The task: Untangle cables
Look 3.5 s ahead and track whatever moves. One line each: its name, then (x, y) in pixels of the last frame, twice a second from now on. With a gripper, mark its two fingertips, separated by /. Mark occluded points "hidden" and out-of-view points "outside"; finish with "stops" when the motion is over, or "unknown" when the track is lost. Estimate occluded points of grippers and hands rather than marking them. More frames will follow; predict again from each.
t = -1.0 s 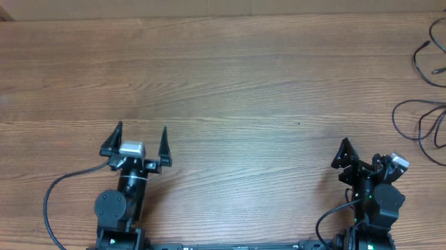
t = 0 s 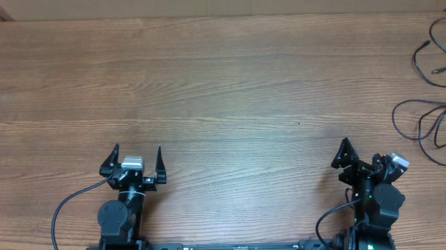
robot's right gripper: (346, 139)/(374, 153) (346, 139)/(374, 153) (338, 138)/(368, 149) (329, 137)/(364, 140) stops

